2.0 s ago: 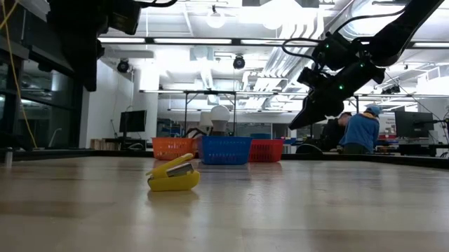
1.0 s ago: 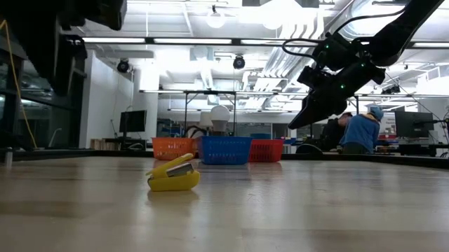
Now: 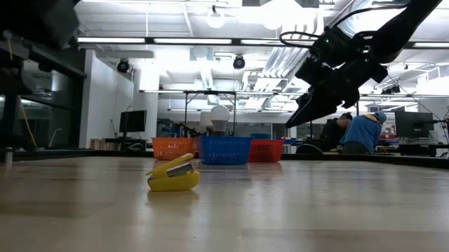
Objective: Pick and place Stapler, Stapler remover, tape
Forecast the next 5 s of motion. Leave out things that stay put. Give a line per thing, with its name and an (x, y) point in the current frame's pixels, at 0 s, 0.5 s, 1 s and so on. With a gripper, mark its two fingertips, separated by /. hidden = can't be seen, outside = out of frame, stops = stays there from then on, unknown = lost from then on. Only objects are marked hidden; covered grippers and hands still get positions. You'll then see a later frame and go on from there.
small green tape dispenser: hidden hidden hidden hidden hidden hidden (138, 148) (179, 140) (200, 132) (215, 126) (219, 133)
robot's left gripper: outside outside outside outside outside outside (120, 153)/(117, 157) (182, 139)/(183, 142) (198, 122)/(199, 125) (211, 127)/(211, 129) (217, 124)/(218, 128)
robot's right gripper: (291, 124)/(286, 126) (296, 132)/(291, 133) (306, 142)/(301, 142) (311, 145)/(305, 144) (314, 145)/(307, 145) (315, 144)/(308, 145) (314, 144)/(308, 145) (306, 144)/(302, 142) (302, 142)/(298, 139) stops

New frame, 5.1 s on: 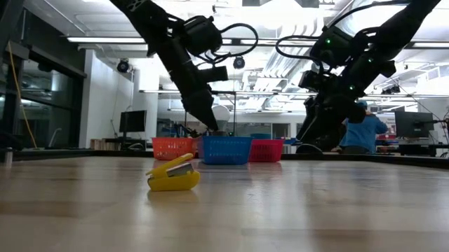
yellow stapler: (173, 174) (173, 174) (173, 174) (173, 174) (173, 174) (174, 174) (179, 174) (184, 173) (223, 137) (222, 118) (220, 131)
robot's left gripper: (215, 123)/(216, 128) (195, 106)/(197, 105) (171, 120)/(174, 116) (164, 114)/(165, 106) (163, 128)/(165, 117) (159, 166)/(159, 160) (180, 179)/(183, 180) (186, 183)/(186, 185) (229, 133)/(231, 135) (222, 121)/(224, 123) (221, 132)/(223, 132)
robot's right gripper: (302, 142)/(297, 139) (305, 140)/(301, 138) (310, 112)/(306, 112) (318, 112)/(313, 112) (320, 112)/(314, 113) stops

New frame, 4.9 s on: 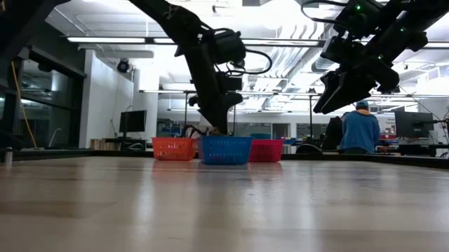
robot's left gripper: (221, 131)/(223, 131) (219, 131)/(227, 133) (226, 121)/(234, 121) (207, 99)/(213, 97) (157, 77)/(160, 70) (136, 75)/(134, 66) (130, 64)/(126, 53) (130, 73)/(127, 64) (125, 79)/(123, 71) (124, 82)/(122, 75) (124, 82)/(122, 74)
robot's right gripper: (322, 113)/(315, 112) (322, 113)/(315, 112) (312, 104)/(306, 104) (314, 86)/(309, 88) (325, 58)/(322, 66) (340, 47)/(336, 58) (348, 39)/(341, 50) (345, 46)/(340, 55) (344, 63)/(342, 70) stops

